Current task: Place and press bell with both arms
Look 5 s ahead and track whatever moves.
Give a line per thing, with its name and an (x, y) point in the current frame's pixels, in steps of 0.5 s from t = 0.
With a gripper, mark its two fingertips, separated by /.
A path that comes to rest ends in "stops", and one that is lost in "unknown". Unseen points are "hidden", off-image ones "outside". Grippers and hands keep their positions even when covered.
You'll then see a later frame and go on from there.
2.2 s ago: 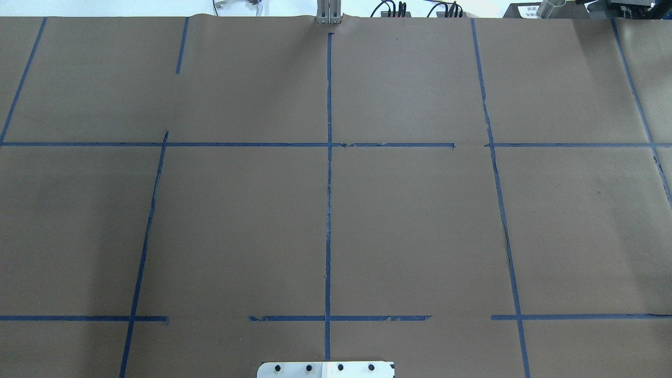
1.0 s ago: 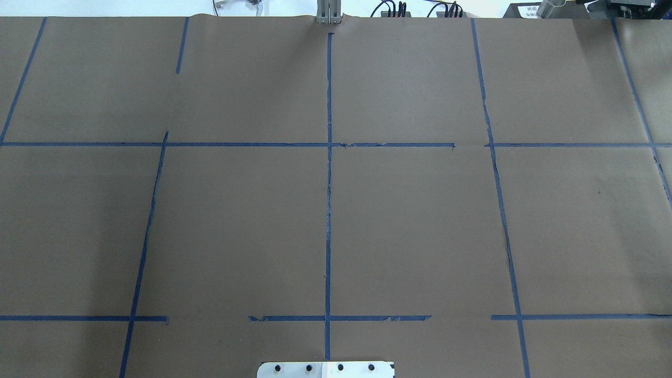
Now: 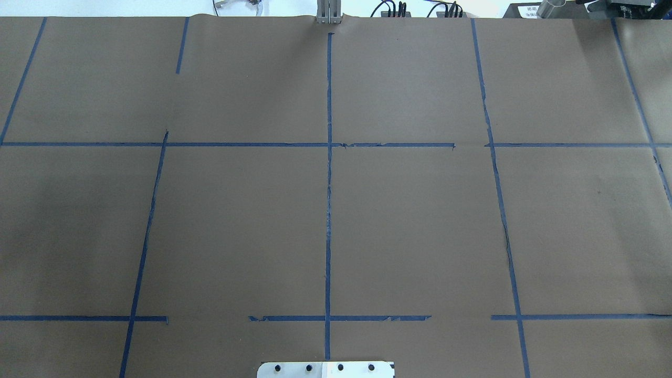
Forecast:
light blue call bell: hidden hidden hidden hidden hidden hidden hidden hidden (100, 167) (206, 152) (251, 154)
robot's left gripper: outside outside outside outside outside outside outside outside/(8, 218) (79, 168)/(109, 169) (218, 152)/(248, 149) (297, 154)/(322, 149)

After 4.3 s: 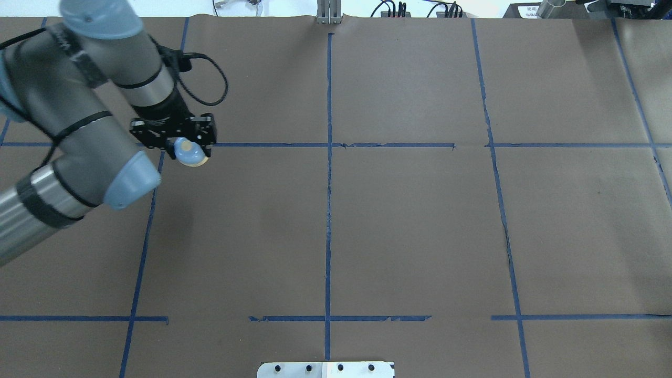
light blue call bell: (191, 151) (236, 154) (281, 156) (327, 159) stops
robot's left gripper: (175, 156)/(205, 155) (279, 150)/(305, 145) (312, 163)/(336, 157) (312, 161)/(348, 154) (287, 138)/(327, 135) (180, 130)/(222, 134) (52, 143)/(96, 149) outside outside outside outside
robot's right gripper: outside outside outside outside outside (648, 150)/outside (514, 135)/(555, 136) (393, 152)/(436, 155) (316, 163)/(355, 167) (308, 156)/(327, 157) (323, 151)/(327, 151)

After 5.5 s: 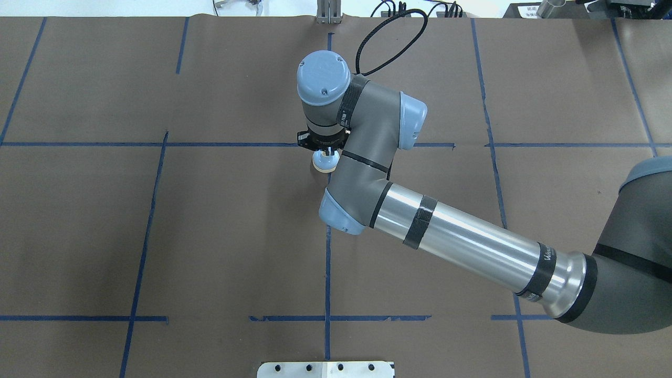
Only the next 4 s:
robot's right gripper: (327, 152)/(331, 151) (329, 153)/(332, 153) (323, 144)/(328, 144) (333, 117)/(352, 118) (415, 92)/(454, 90) (566, 107)/(606, 94) outside outside outside

